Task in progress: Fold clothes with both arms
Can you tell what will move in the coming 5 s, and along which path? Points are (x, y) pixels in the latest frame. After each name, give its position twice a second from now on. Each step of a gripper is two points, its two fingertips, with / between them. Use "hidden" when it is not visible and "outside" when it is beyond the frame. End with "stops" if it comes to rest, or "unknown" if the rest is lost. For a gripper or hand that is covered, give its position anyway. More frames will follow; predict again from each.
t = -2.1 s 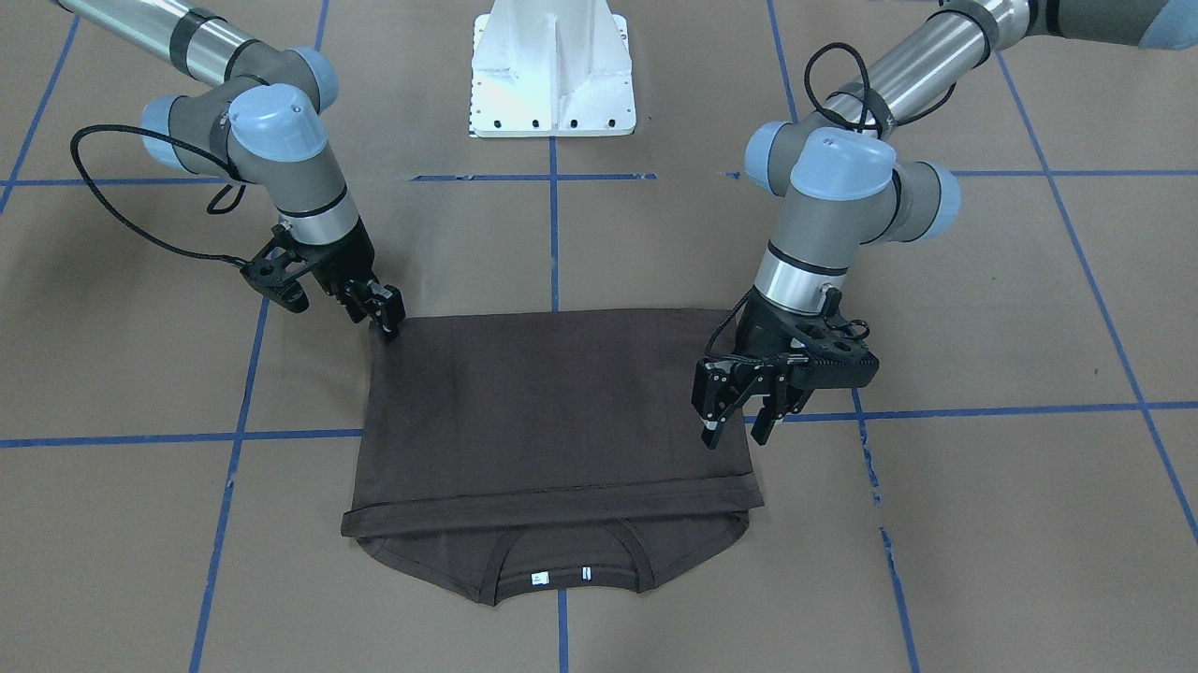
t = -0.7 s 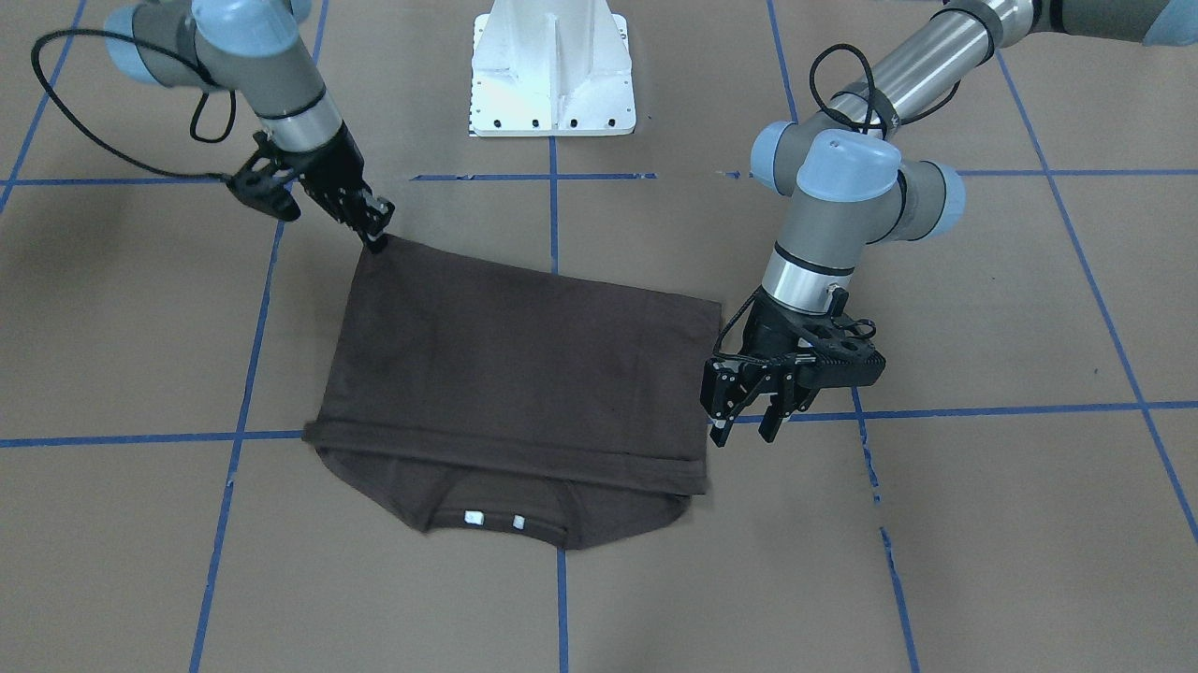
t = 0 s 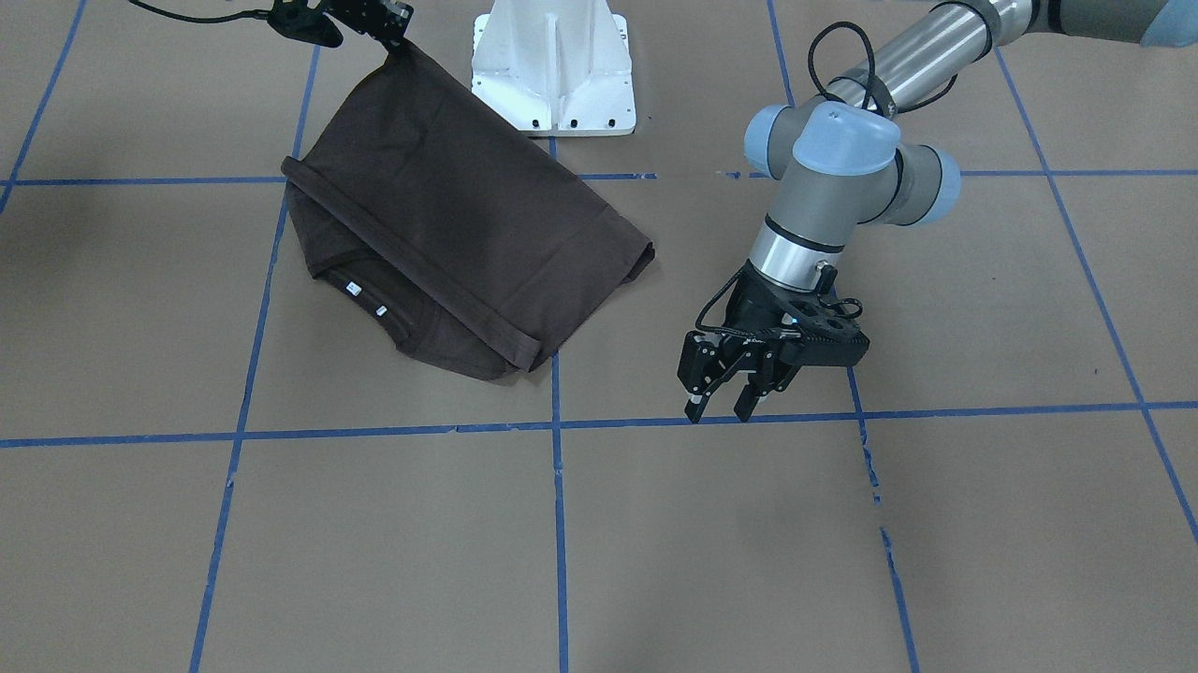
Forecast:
dark brown T-shirt: (455, 226) (455, 221) (455, 215) (455, 210) (455, 209) (455, 209) (458, 212) (474, 222) (490, 233) (533, 314) (559, 365)
robot's left gripper: (737, 418)/(692, 418) (693, 368)/(649, 366) (678, 310)/(637, 313) (649, 237)/(612, 246) (655, 229)/(621, 240) (653, 227)/(626, 236) (643, 215)/(622, 224) (640, 210)/(625, 215) (647, 239)/(646, 239) (692, 379)/(691, 379) (691, 510)/(681, 512)
robot's right gripper: (401, 55)/(399, 54) (402, 49)/(383, 44) (412, 123)/(366, 108) (409, 188)/(362, 170) (401, 207)/(354, 188) (401, 208)/(354, 189) (403, 207)/(355, 188) (407, 206)/(360, 187) (410, 209)/(363, 191) (409, 225)/(362, 208) (418, 243)/(371, 226)

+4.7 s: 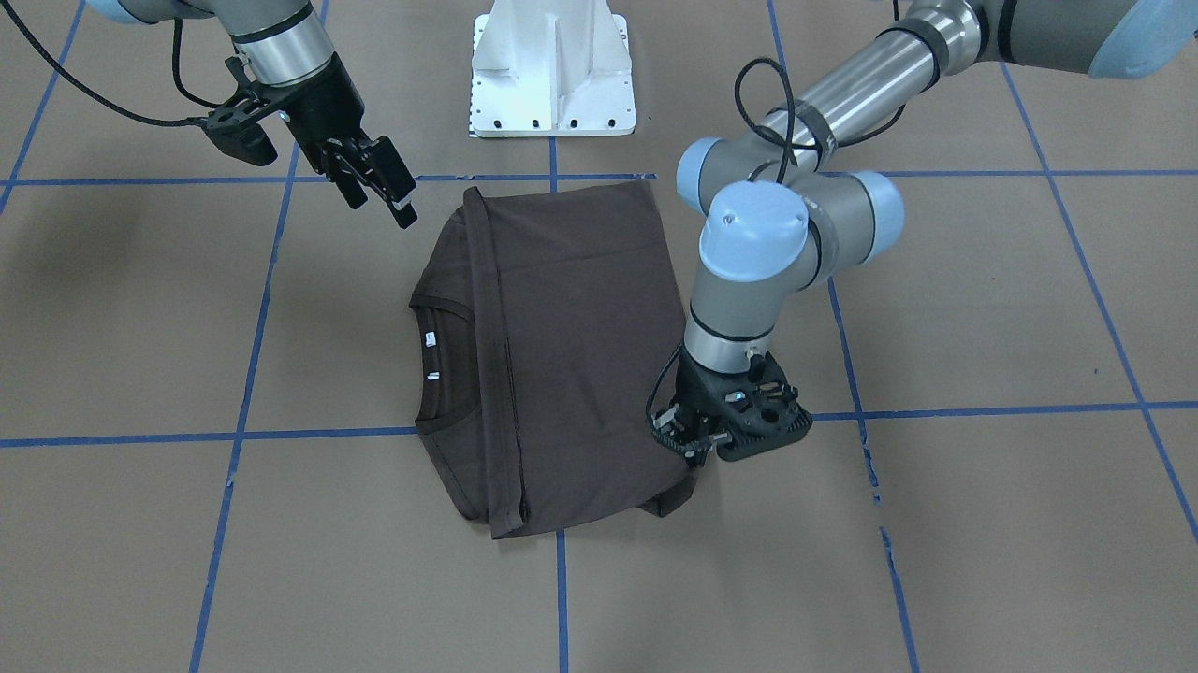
dark brown T-shirt: (554, 355) (562, 370) (569, 386) (571, 389) (571, 389) (571, 389) (571, 389) (567, 388) (550, 383) stops
robot's left gripper: (694, 454)/(693, 454) (686, 490)/(657, 495) (714, 363)/(655, 358) (733, 348)/(674, 342) (731, 339)/(673, 335) stops
robot's right gripper: (410, 227)/(363, 211) (439, 267)/(391, 248) (492, 297)/(431, 284) (523, 268)/(458, 263) (523, 272)/(460, 268) (530, 278)/(468, 274) (522, 281)/(461, 276) (509, 285)/(447, 279) (462, 283)/(399, 279) (398, 286)/(331, 282) (373, 268)/(302, 269)

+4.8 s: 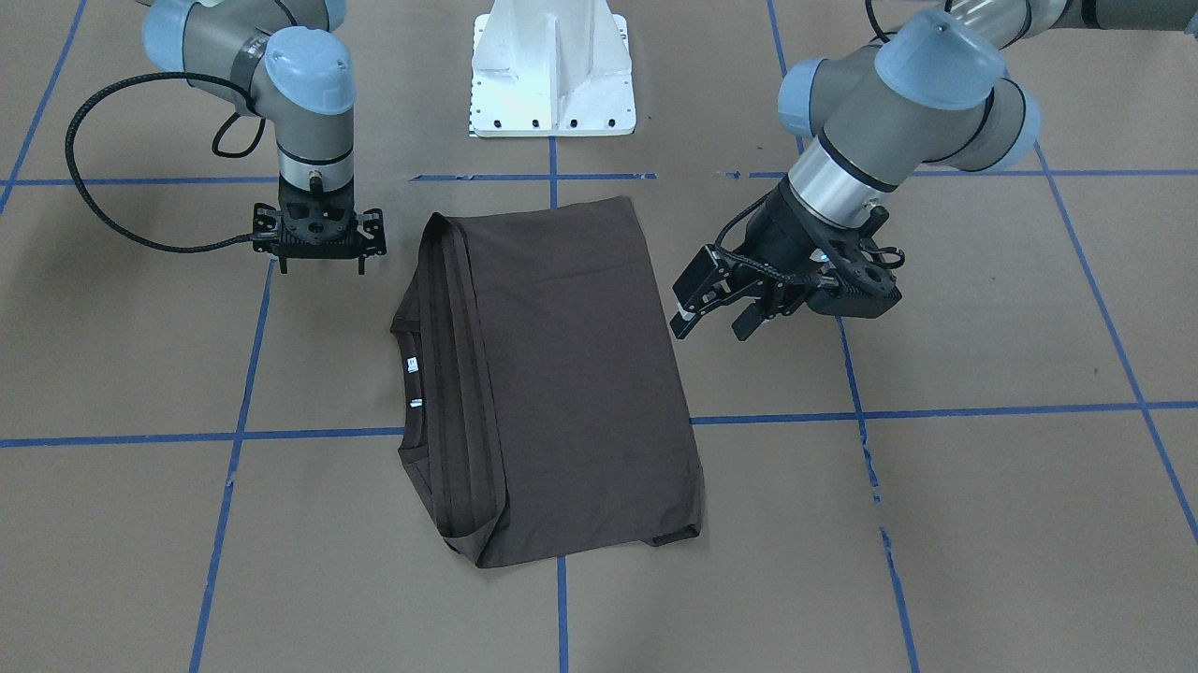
robot's left gripper: (735, 336)/(677, 333) (734, 330)/(677, 326) (735, 323)/(679, 318) (741, 322)/(685, 318) (742, 318)/(687, 315) (742, 318)/(687, 314) (741, 317)/(686, 313) (742, 317)/(687, 313) (742, 312)/(686, 307) (746, 304)/(691, 299) (749, 304)/(694, 298)
robot's right gripper: (360, 274)/(289, 274) (430, 257)/(363, 260) (476, 249)/(428, 252) (477, 238)/(446, 241) (456, 242)/(456, 242) (433, 241)/(432, 241) (403, 243)/(402, 243) (402, 242)/(391, 241) (429, 225)/(392, 223) (446, 234)/(399, 221) (458, 266)/(422, 247)

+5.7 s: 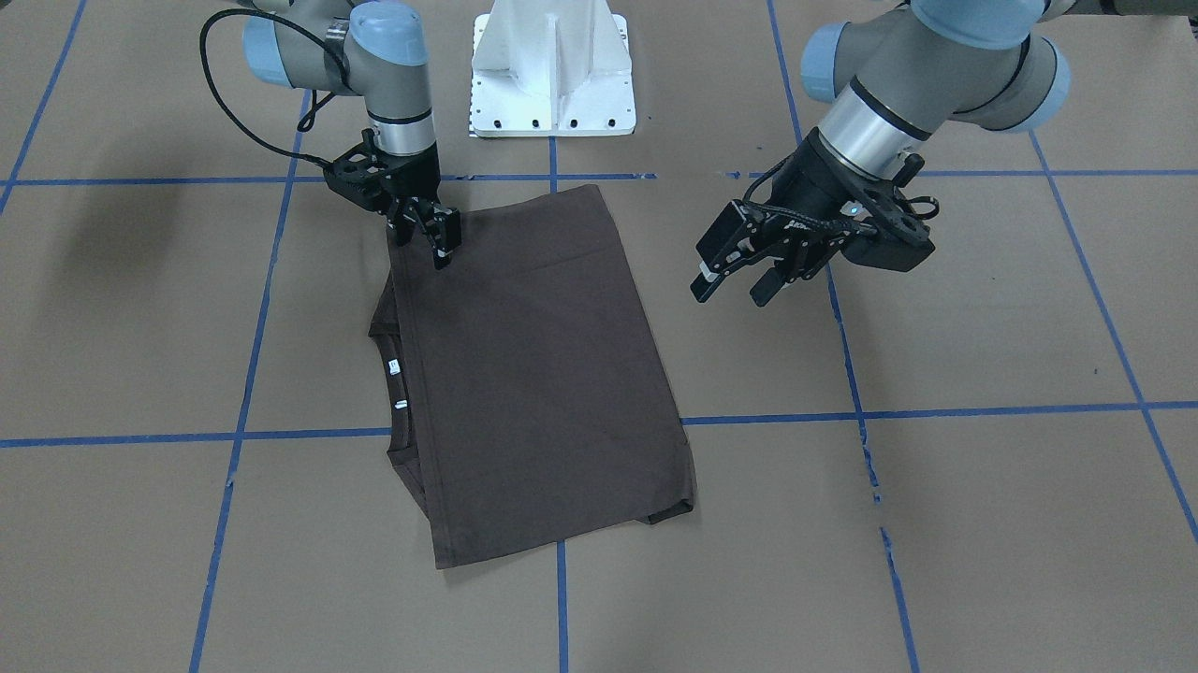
dark brown T-shirt: (530, 374) (530, 374) (530, 374) (530, 374) (528, 367) (526, 359) (524, 352) stops
robot's left gripper: (752, 303)/(698, 297) (754, 304)/(700, 299) (757, 305)/(703, 300) (758, 305)/(704, 300) (758, 304)/(704, 300) (763, 304)/(709, 300) (756, 248)/(713, 250) (677, 212)/(644, 226) (650, 196)/(618, 212) (636, 182)/(608, 195) (626, 190)/(614, 196)
robot's right gripper: (441, 271)/(405, 251) (439, 269)/(403, 249) (426, 272)/(391, 250) (418, 271)/(397, 259) (415, 263)/(412, 262) (425, 241)/(422, 240) (429, 221)/(427, 219) stops

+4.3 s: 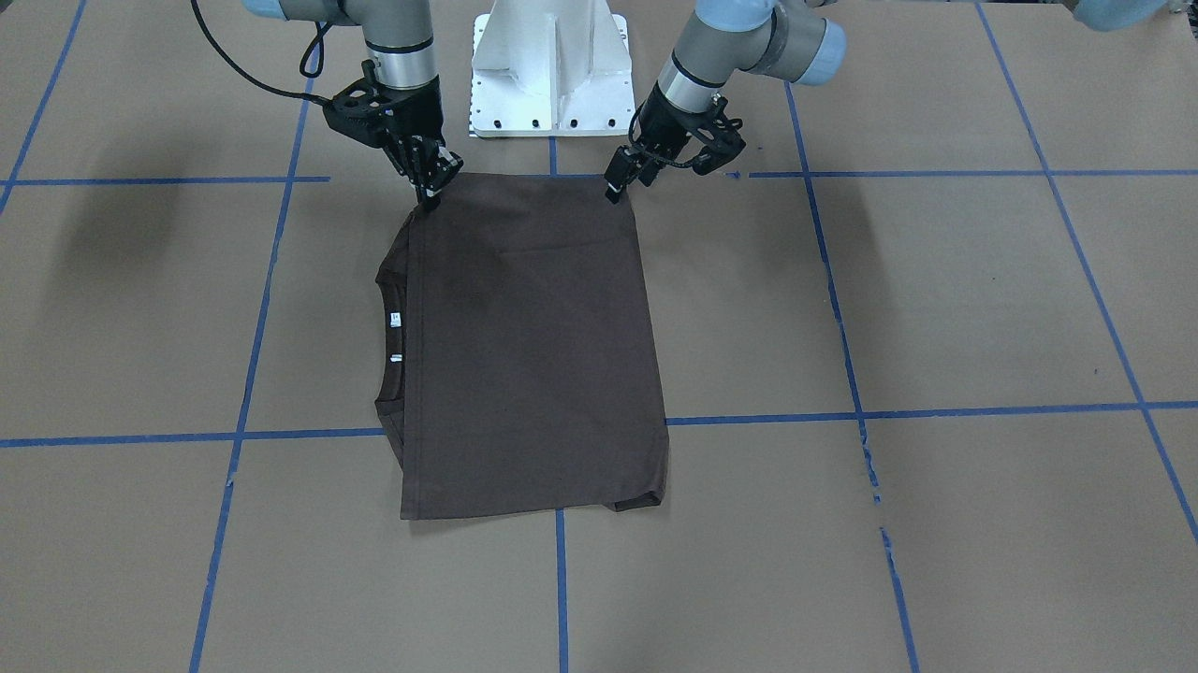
dark brown T-shirt: (522, 348) (522, 345) (522, 342) (522, 335) (519, 311) (523, 332) (529, 370) (532, 392) (535, 415) stops
robot's left gripper: (642, 186)/(611, 201) (630, 186)/(611, 196) (619, 190)/(615, 192) (603, 157)/(603, 157) (602, 124)/(601, 124) (645, 248)/(645, 248) (658, 353)/(658, 353) (722, 491)/(698, 499) (745, 458)/(698, 465) (689, 444)/(677, 446) (648, 460)/(647, 460)
robot's right gripper: (431, 213)/(428, 212) (430, 214)/(427, 212) (431, 213)/(428, 211) (428, 202)/(425, 201) (411, 172)/(409, 171) (431, 288)/(429, 286) (442, 402)/(439, 400) (446, 535)/(417, 515) (441, 552)/(382, 514) (479, 492)/(424, 465) (518, 466)/(462, 444)

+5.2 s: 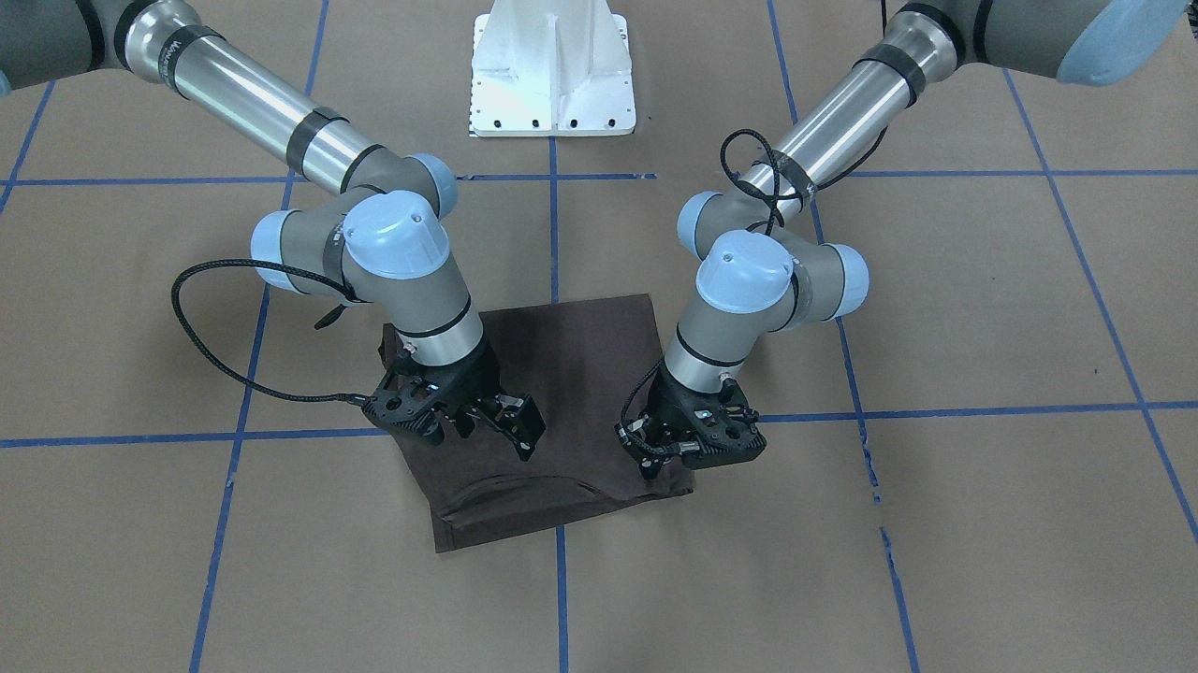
dark brown T-shirt: (535, 415) (530, 424) (489, 462) (455, 494) stops
robot's left gripper: (646, 473)/(645, 473) (645, 492)/(645, 492) (721, 571)/(721, 571) (815, 606)/(814, 606) (1009, 537)/(992, 533) outside/(1144, 457) outside outside outside/(1192, 356) outside/(1170, 365) outside/(1167, 385)
robot's right gripper: (528, 460)/(472, 440) (512, 478)/(460, 458) (448, 552)/(396, 527) (319, 616)/(259, 587) (86, 584)/(14, 565) outside outside outside outside outside outside

